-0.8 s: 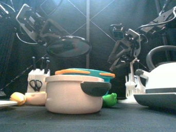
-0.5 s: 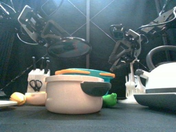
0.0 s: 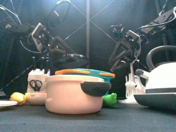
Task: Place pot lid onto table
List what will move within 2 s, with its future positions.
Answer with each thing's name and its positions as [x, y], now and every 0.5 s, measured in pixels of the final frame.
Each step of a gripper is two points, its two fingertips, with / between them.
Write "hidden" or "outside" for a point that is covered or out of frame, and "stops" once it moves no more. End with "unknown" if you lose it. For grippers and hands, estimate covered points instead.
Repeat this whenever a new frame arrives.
glass pot lid with dark rim: [71, 62] [85, 75] [92, 83] hidden hidden
left gripper: [73, 58]/[75, 56] [88, 69]/[90, 67] [96, 76]/[99, 73] [95, 75]/[99, 72] [84, 65]/[86, 60]
right gripper: [109, 64]/[111, 71] [111, 62]/[113, 70] [113, 61]/[115, 69] stops

